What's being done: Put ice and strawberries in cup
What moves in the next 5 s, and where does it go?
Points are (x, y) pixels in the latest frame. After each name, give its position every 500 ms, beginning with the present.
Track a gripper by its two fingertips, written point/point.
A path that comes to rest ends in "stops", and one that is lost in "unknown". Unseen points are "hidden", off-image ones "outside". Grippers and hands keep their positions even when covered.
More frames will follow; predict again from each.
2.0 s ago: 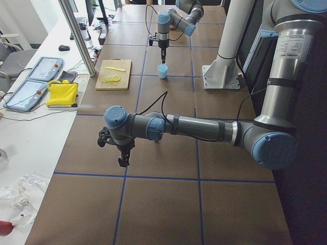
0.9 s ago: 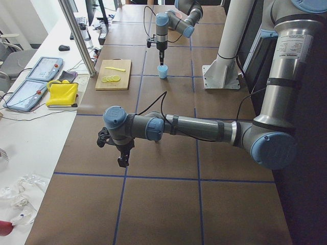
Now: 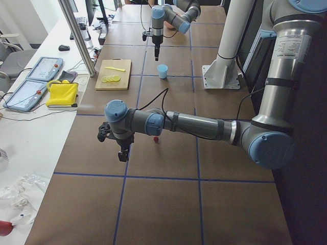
left gripper: (122, 161)/(125, 159) (135, 144)/(137, 142) (146, 142)/(147, 139) (155, 142)/(156, 139) (156, 142)/(156, 140) (156, 143)/(156, 140) (156, 142)/(156, 140) (156, 141)/(156, 140) (153, 127)/(153, 126) (149, 112)/(150, 111) (153, 91)/(154, 90)
right gripper: (156, 61)/(157, 59) (153, 44)/(154, 43) (153, 34)/(154, 33) (153, 26)/(154, 25) (153, 26)/(154, 25) (153, 26)/(154, 25) (153, 26)/(154, 25) (153, 26)/(154, 25) (154, 26)/(154, 25) (155, 25)/(155, 24) (156, 22)/(156, 21)

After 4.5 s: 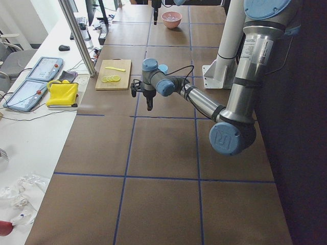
left gripper: (149, 111)/(150, 109) (154, 89)/(155, 88) (158, 68)/(160, 66) (159, 68)/(161, 66) (160, 68)/(162, 66) (160, 69)/(161, 68) (151, 79)/(152, 77) (143, 89)/(143, 87) (131, 123)/(134, 123) (121, 157)/(127, 158) (127, 179)/(132, 179)
right gripper: (155, 25)/(155, 24) (156, 21)/(157, 20) (157, 18)/(158, 17) (157, 18)/(158, 17) (157, 18)/(158, 17) (157, 18)/(158, 17) outside outside outside outside outside

